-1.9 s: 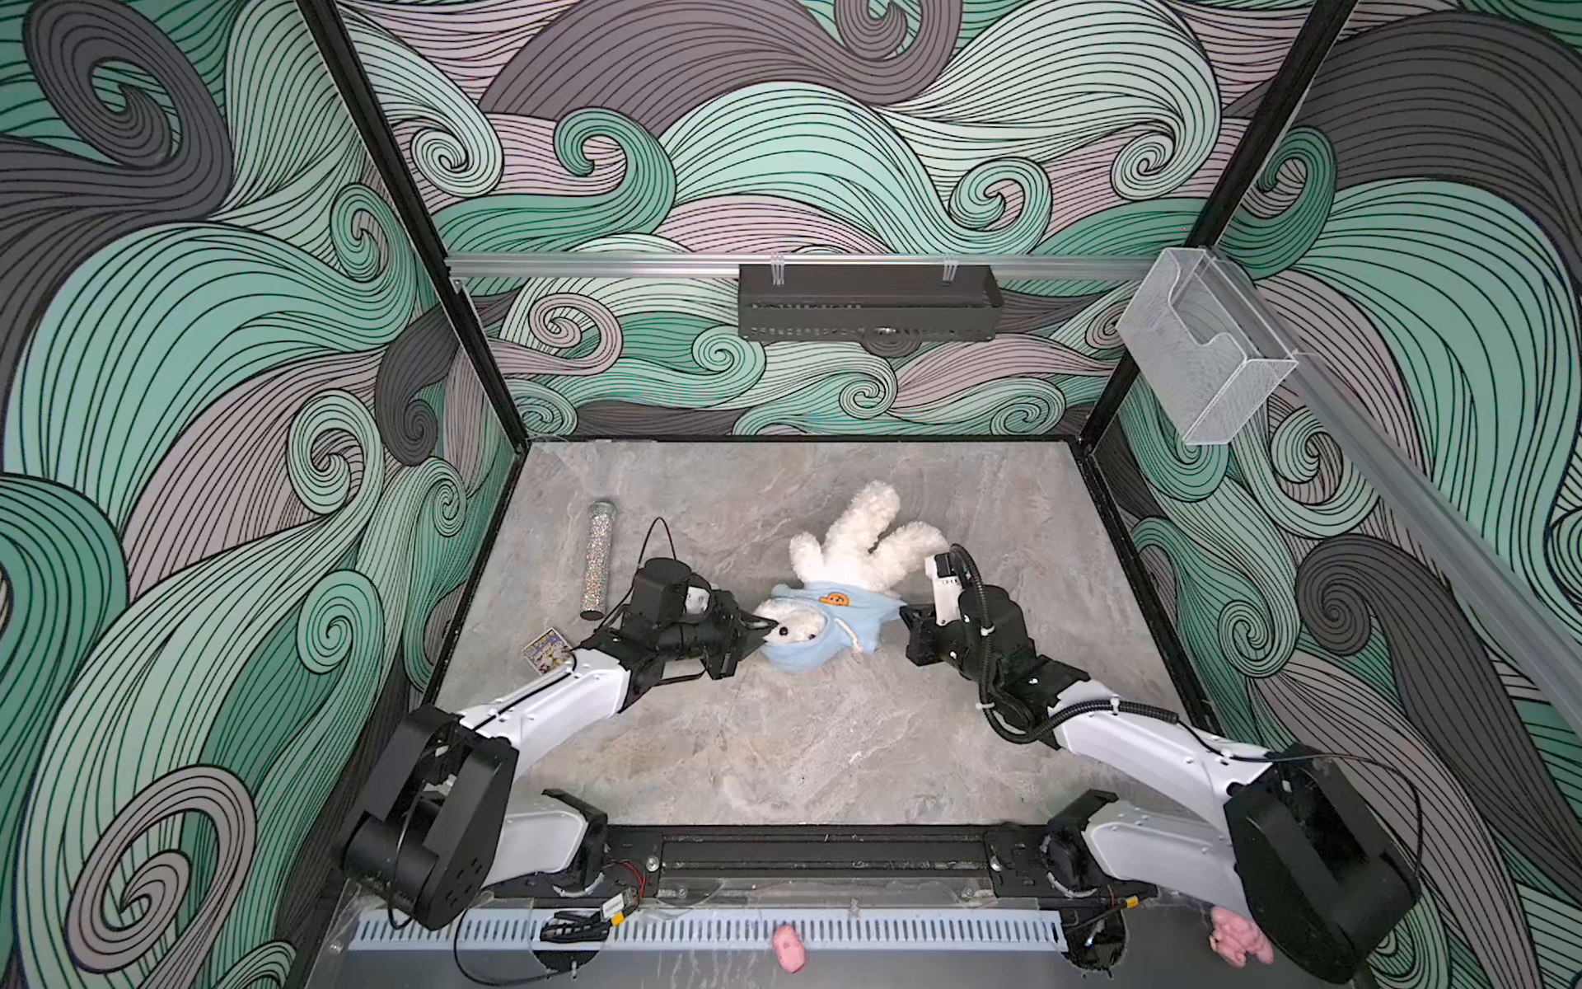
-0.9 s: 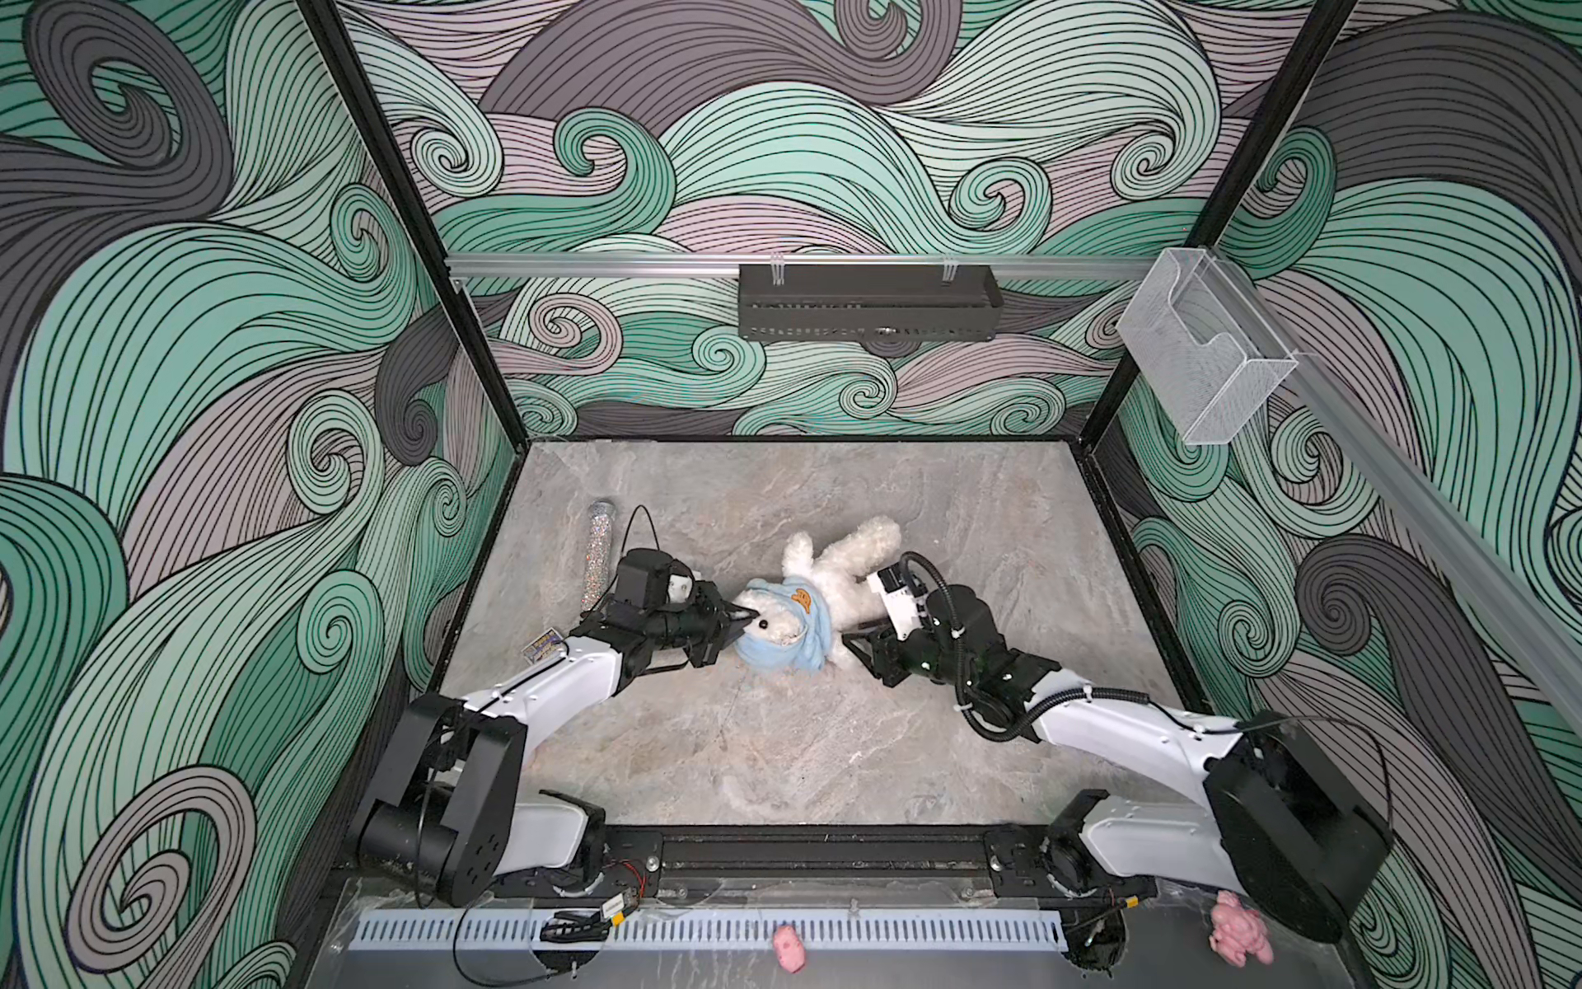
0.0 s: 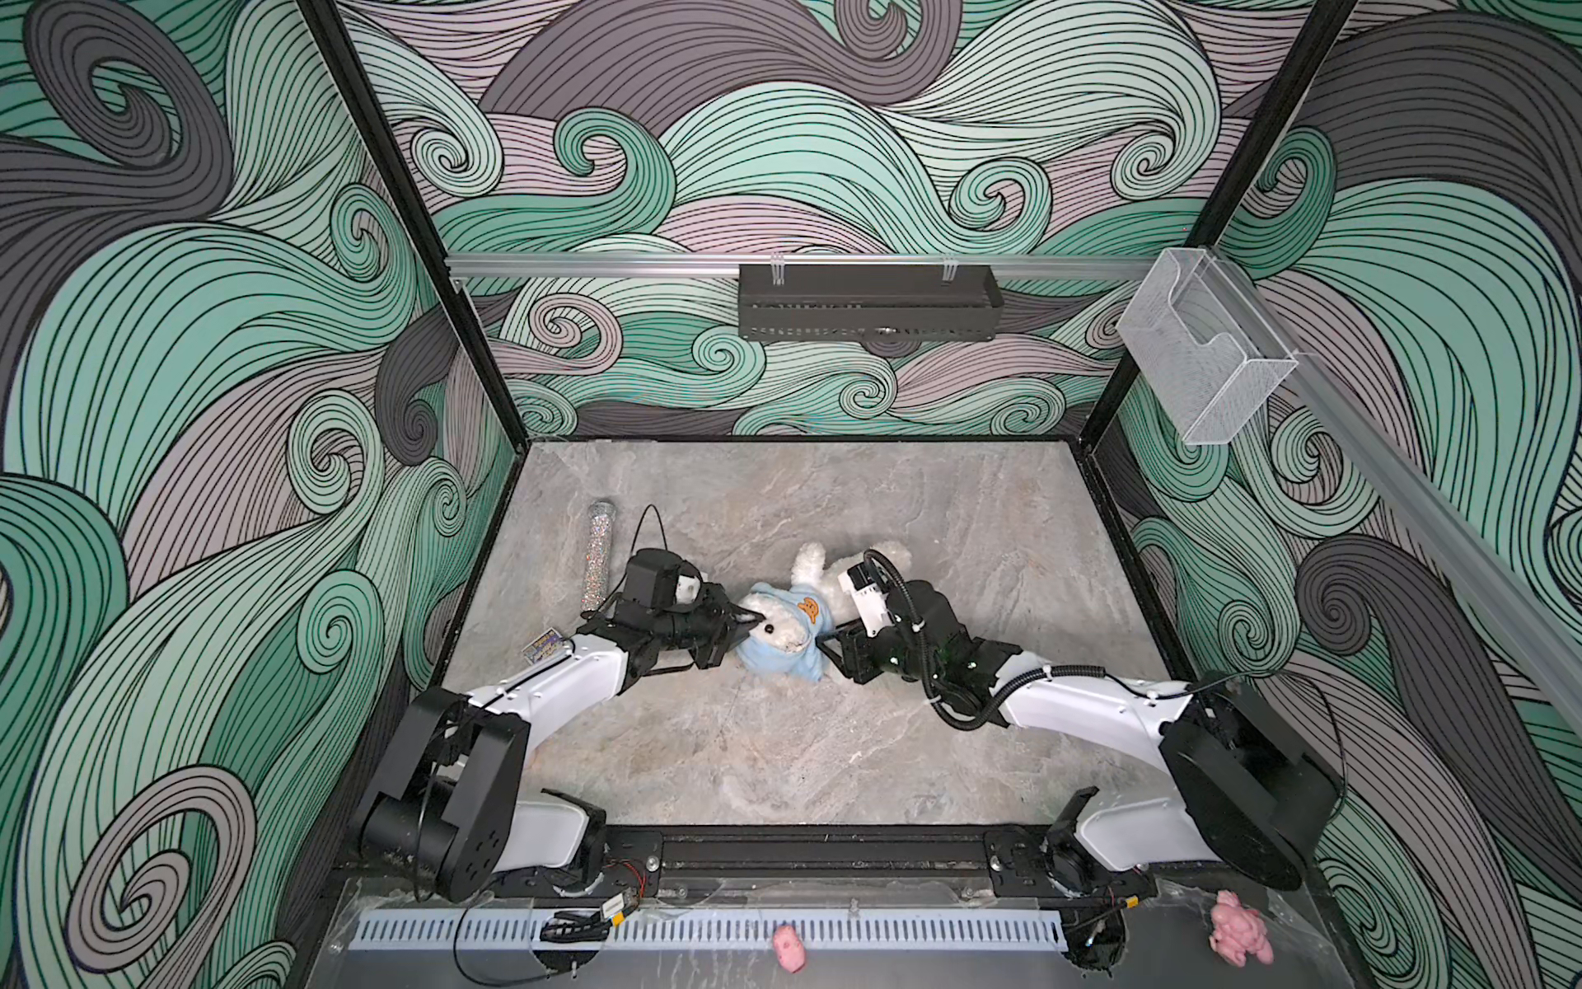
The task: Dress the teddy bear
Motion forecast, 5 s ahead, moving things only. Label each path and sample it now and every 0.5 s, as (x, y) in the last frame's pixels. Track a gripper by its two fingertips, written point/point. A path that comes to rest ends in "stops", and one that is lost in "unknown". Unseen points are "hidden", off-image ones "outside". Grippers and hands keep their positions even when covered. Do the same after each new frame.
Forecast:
white teddy bear: (823, 611) (823, 613) (823, 613) (835, 596) (843, 579) (844, 585) (845, 601) (845, 638) stops
light blue hoodie: (788, 630) (788, 632) (788, 633) (811, 628) (826, 623) (827, 620) (816, 628) (821, 653) stops
robot's left gripper: (764, 624)/(764, 622) (764, 625)/(765, 623) (765, 622)/(765, 620) (759, 623)/(759, 621) (765, 625)/(765, 623) (760, 624)/(761, 623) (780, 621)/(781, 620) (788, 641)/(793, 639) (762, 631)/(787, 626) (779, 629)/(815, 632) (748, 640)/(796, 648)
robot's right gripper: (817, 642)/(835, 633) (822, 647)/(839, 641) (818, 649)/(826, 646) (881, 627)/(882, 627) (907, 612)/(907, 612) (915, 605)/(915, 605) (898, 631)/(907, 630) (870, 620)/(886, 616) (863, 630)/(875, 628) stops

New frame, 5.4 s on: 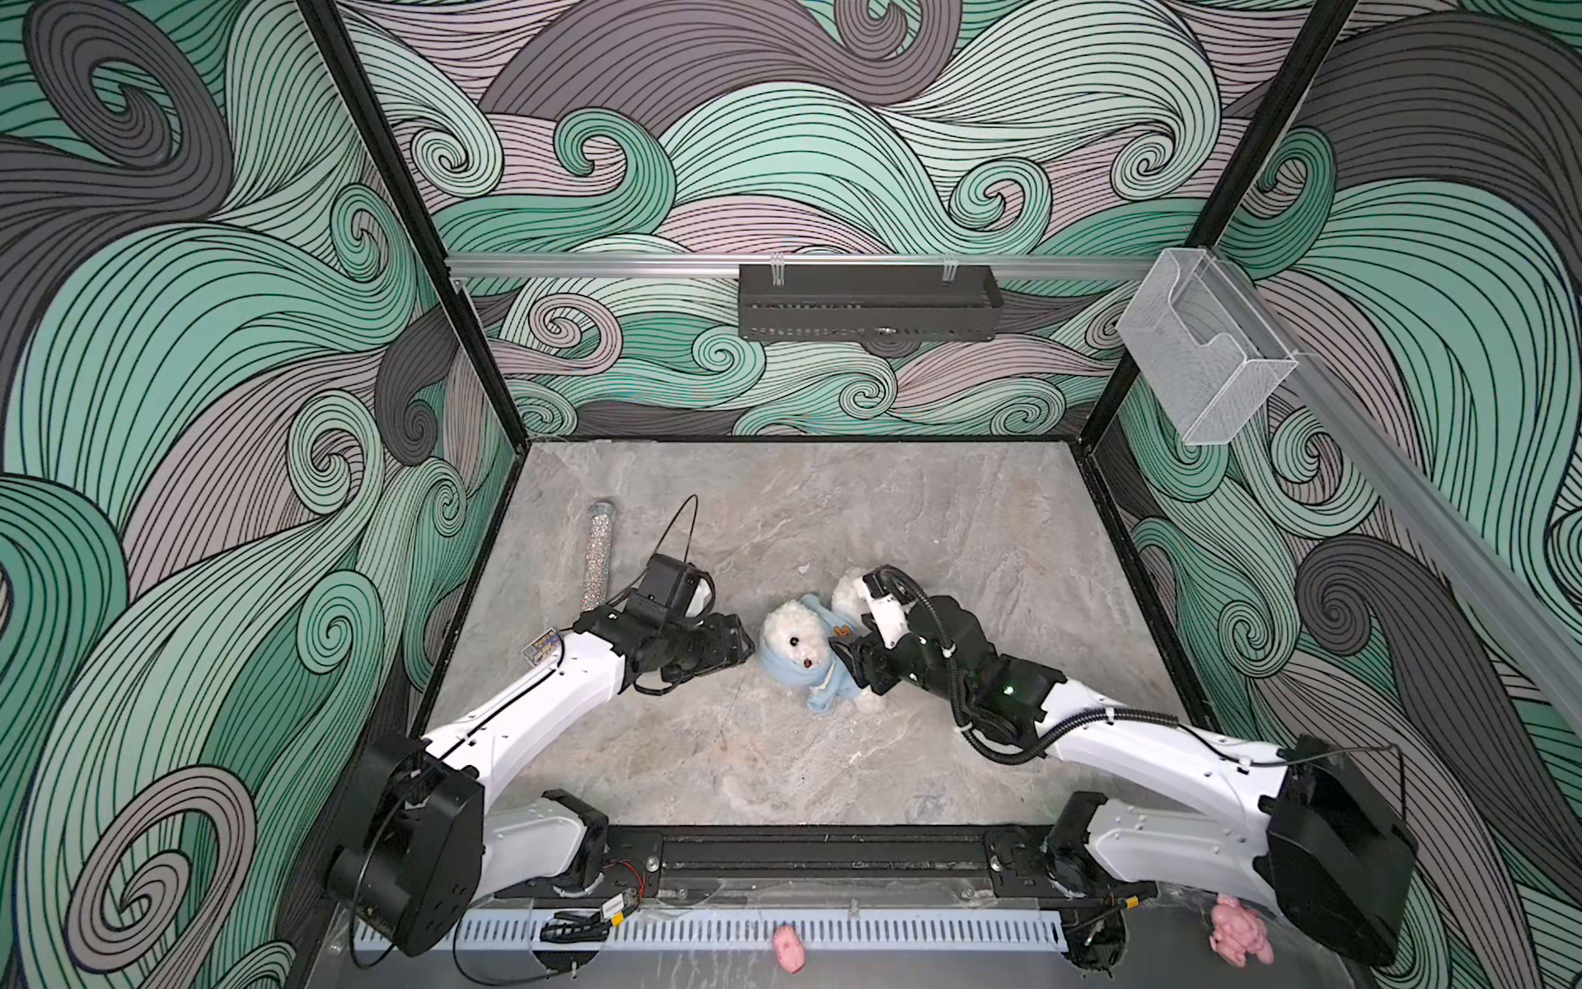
white teddy bear: (840, 640) (840, 640) (843, 643) (852, 642) (874, 633) (879, 635) (886, 637) (886, 621) (881, 616) (877, 631) (879, 633)
light blue hoodie: (813, 655) (811, 657) (815, 656) (824, 647) (843, 622) (851, 623) (856, 624) (863, 603) (862, 598) (854, 623) (855, 624)
robot's left gripper: (715, 662)/(754, 648) (712, 659)/(749, 645) (727, 680)/(756, 666) (760, 668)/(787, 656) (797, 636)/(820, 637) (810, 626)/(813, 626) (808, 628)/(808, 628) (804, 630)/(806, 630) (754, 655)/(776, 649) (789, 590)/(827, 592) (792, 605)/(826, 607)
robot's right gripper: (831, 641)/(861, 621) (783, 646)/(809, 624) (785, 636)/(791, 632) (812, 619)/(815, 618) (844, 588)/(847, 588) (859, 583)/(862, 583) (873, 587)/(876, 587) (877, 586)/(879, 587) (888, 562)/(891, 563) (857, 587)/(861, 587) (850, 593)/(854, 592)

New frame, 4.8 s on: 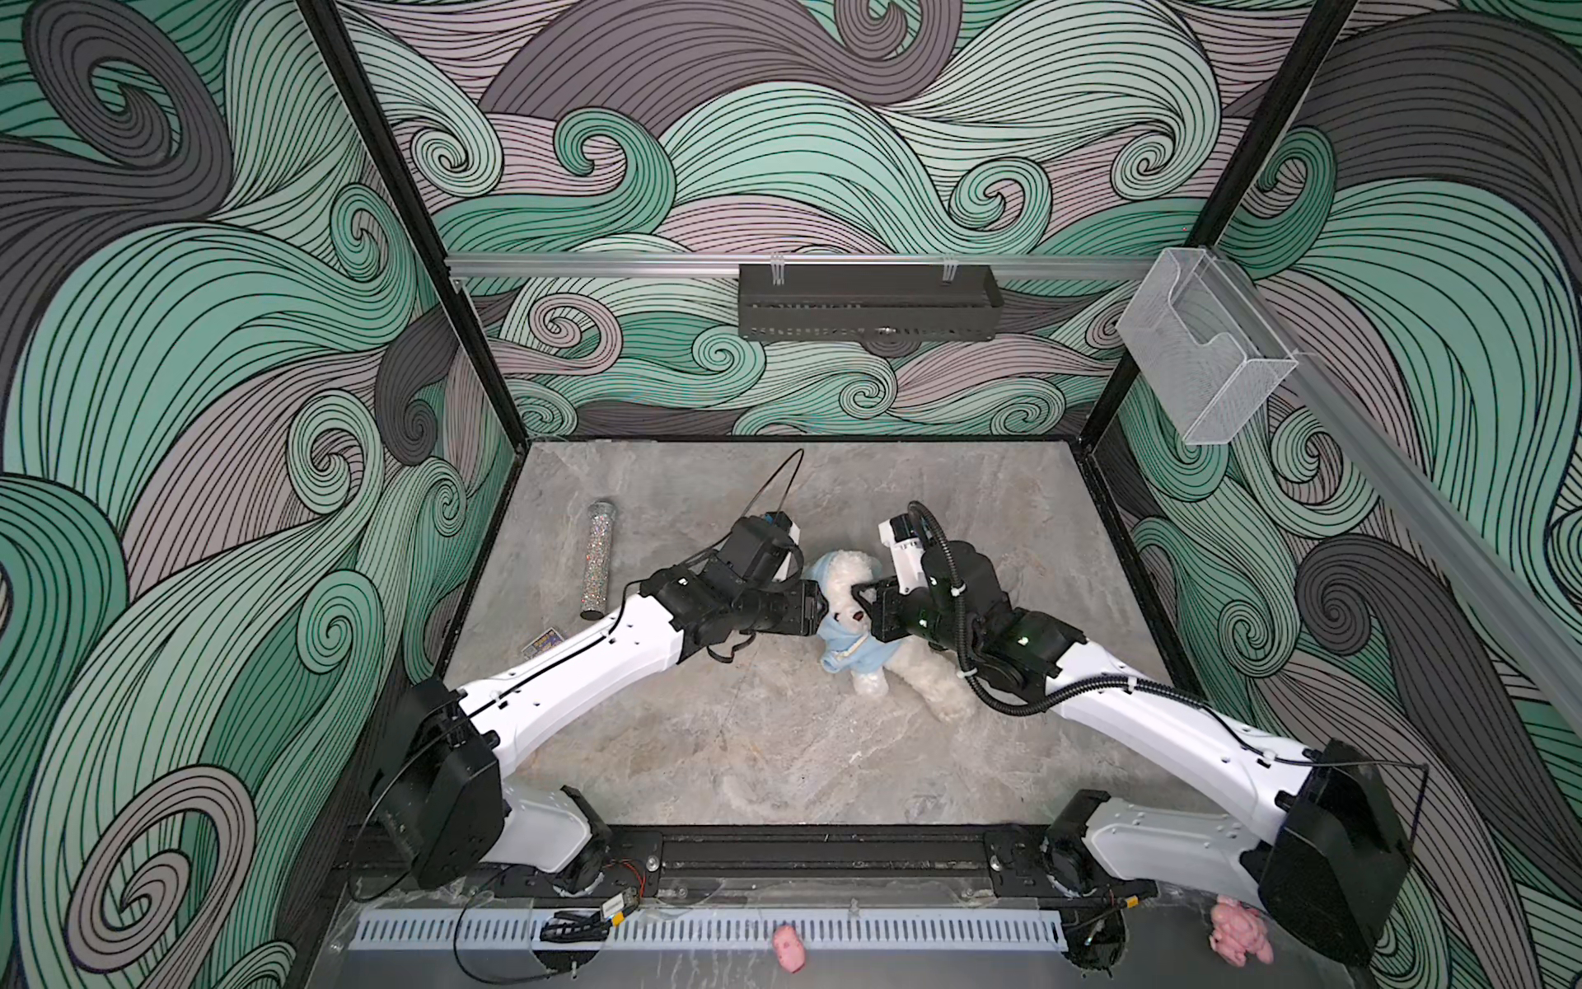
light blue hoodie: (855, 626) (855, 621) (851, 619) (844, 622) (843, 630) (845, 668) (845, 668) (853, 650) (860, 632) stops
robot's left gripper: (789, 606)/(825, 608) (798, 604)/(812, 603) (799, 597)/(800, 597) (801, 607)/(802, 607) (770, 635)/(793, 627) (739, 602)/(789, 609) (791, 622)/(824, 629) (820, 616)/(822, 617) stops
robot's right gripper: (854, 590)/(858, 589) (855, 589)/(859, 588) (859, 582)/(862, 582) (862, 569)/(864, 570) (864, 570)/(866, 570) (839, 610)/(842, 608) (827, 611)/(830, 609) (836, 599)/(840, 597) (855, 560)/(870, 558) (874, 540)/(893, 539) (865, 538)/(890, 536)

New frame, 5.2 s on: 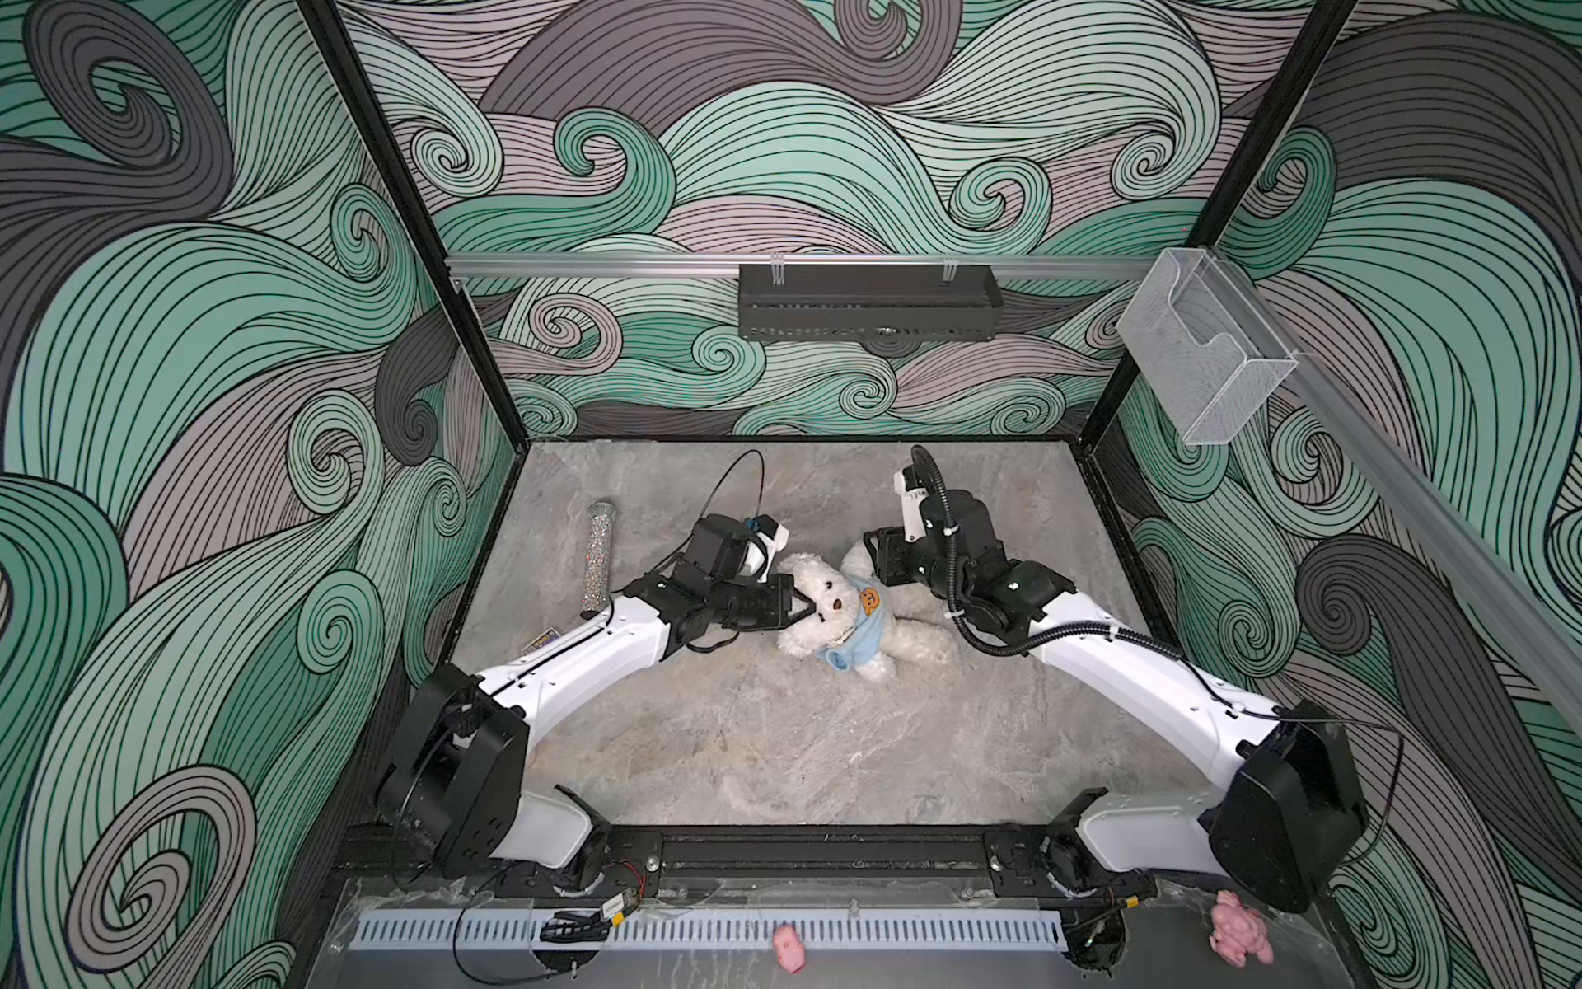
white teddy bear: (858, 616) (855, 615) (855, 612) (852, 604) (850, 598) (843, 596) (832, 597) (830, 604) (828, 607) (824, 609) (813, 608)
robot's left gripper: (811, 608)/(813, 608) (810, 609)/(811, 609) (809, 608)/(811, 608) (801, 594)/(802, 594) (804, 597)/(805, 597) (789, 600)/(789, 599) (784, 600)/(785, 599) (785, 609)/(786, 608) (785, 609)/(786, 608) (769, 611)/(770, 610) (755, 608)/(755, 607)
robot's right gripper: (866, 537)/(890, 534) (870, 545)/(886, 543) (866, 544)/(896, 540) (869, 567)/(922, 552) (861, 559)/(914, 544) (876, 576)/(932, 563) (851, 625)/(880, 618) (859, 628)/(875, 625) (850, 627)/(858, 625) (883, 626)/(883, 626) (893, 622)/(893, 622)

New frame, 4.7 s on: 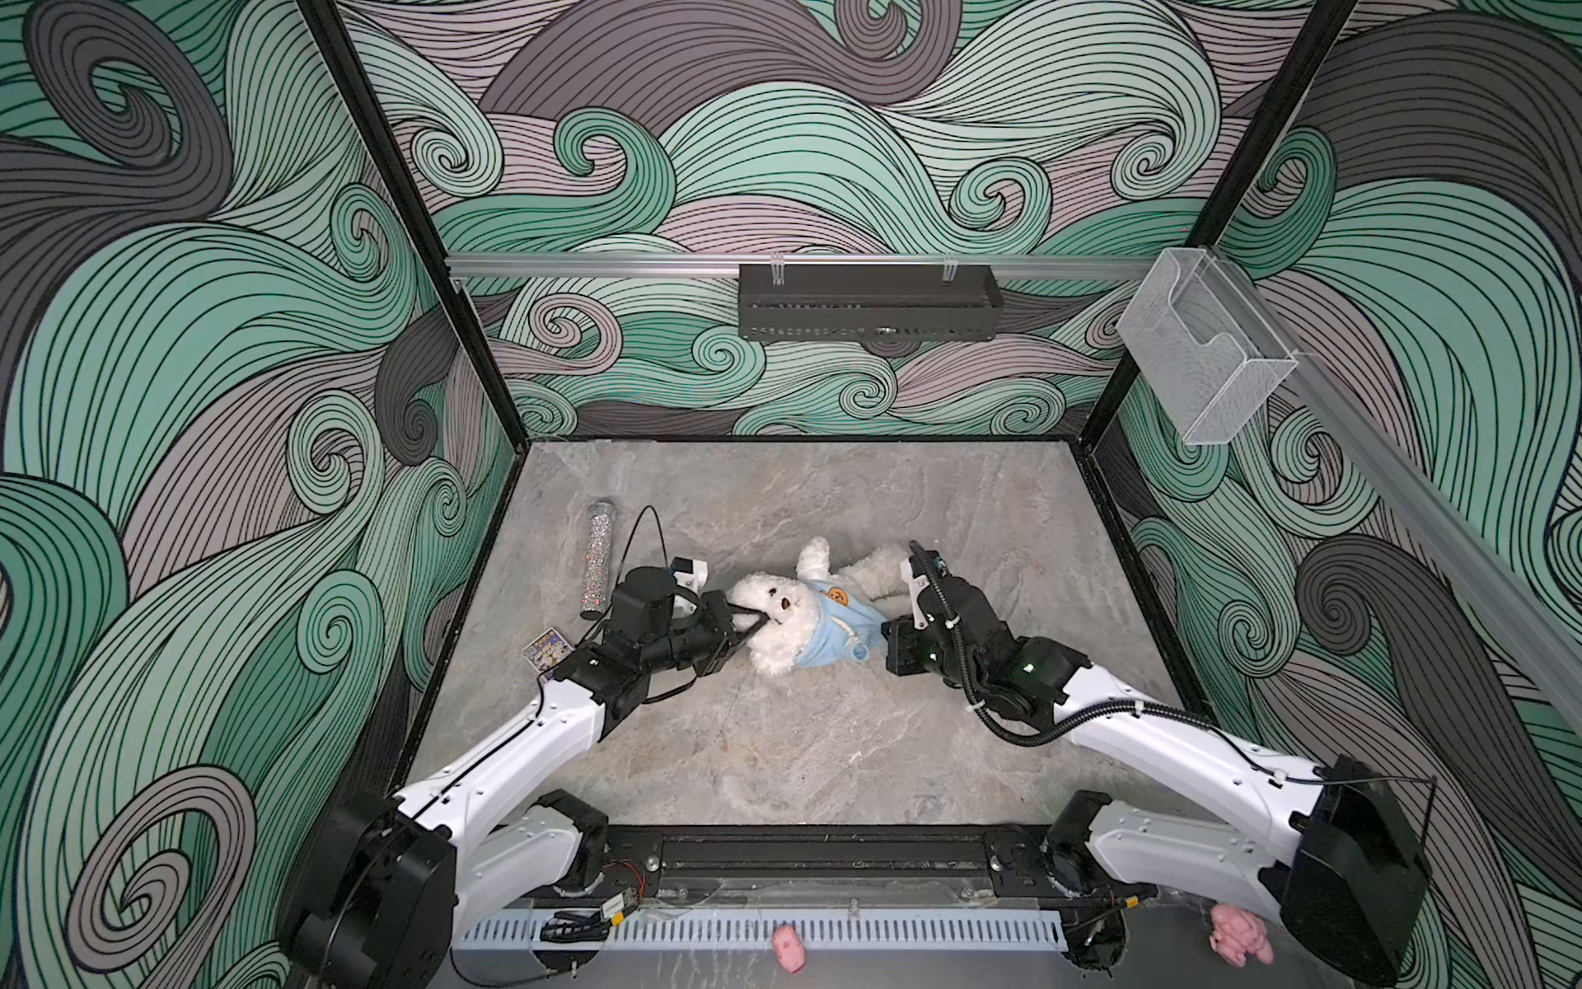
white teddy bear: (821, 611) (808, 606) (803, 569) (807, 581) (805, 597) (821, 621) (831, 618) (833, 616) (835, 614) (837, 607) (843, 585)
light blue hoodie: (840, 623) (840, 616) (835, 581) (842, 593) (836, 609) (838, 633) (838, 630) (836, 628) (841, 626) (849, 622) (850, 609)
robot's left gripper: (762, 617)/(763, 616) (752, 610)/(752, 608) (750, 573)/(750, 572) (746, 589)/(746, 588) (741, 607)/(741, 606) (756, 636)/(763, 626) (746, 626)/(788, 608) (750, 622)/(803, 611) (780, 608)/(797, 604) (791, 604)/(793, 604) (786, 590)/(788, 590)
robot's right gripper: (887, 628)/(888, 628) (898, 612)/(898, 612) (884, 577)/(884, 577) (899, 588)/(899, 588) (893, 604)/(893, 604) (877, 639)/(877, 639) (873, 642)/(873, 642) (870, 647)/(870, 647) (874, 646)/(874, 646) (895, 628)/(895, 628) (895, 624)/(895, 624)

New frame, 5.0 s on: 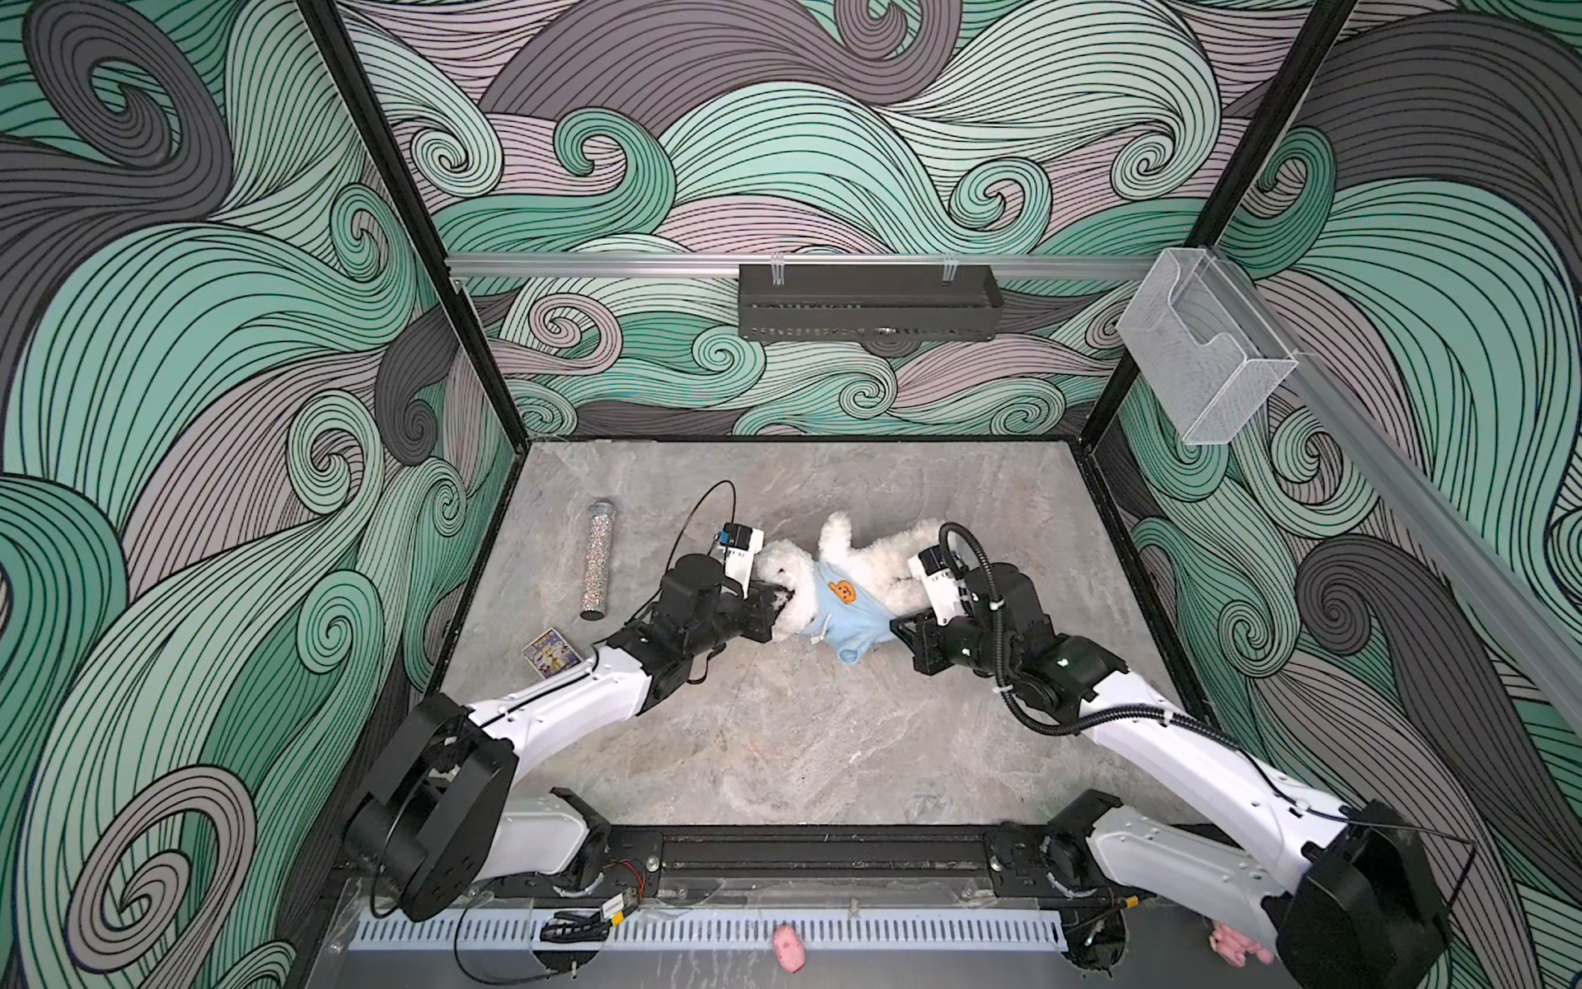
white teddy bear: (843, 584) (828, 601) (833, 608) (830, 606) (854, 610) (854, 607) (834, 607) (805, 608) (790, 607) stops
light blue hoodie: (850, 608) (806, 608) (816, 611) (815, 608) (845, 599) (849, 591) (826, 591) (795, 598) stops
robot's left gripper: (785, 588)/(787, 589) (779, 579)/(782, 581) (788, 585)/(791, 587) (790, 586)/(793, 588) (808, 592)/(810, 595) (785, 584)/(789, 585) (761, 579)/(764, 580) (733, 597)/(736, 597) (736, 599)/(739, 598) stops
robot's right gripper: (894, 625)/(895, 624) (860, 611)/(872, 605) (844, 596)/(854, 594) (832, 589)/(834, 589) (891, 559)/(891, 559) (903, 577)/(903, 577) (899, 573)/(899, 573) (878, 568)/(898, 564) (804, 645)/(819, 638) (795, 631)/(807, 628) (790, 626)/(792, 626)

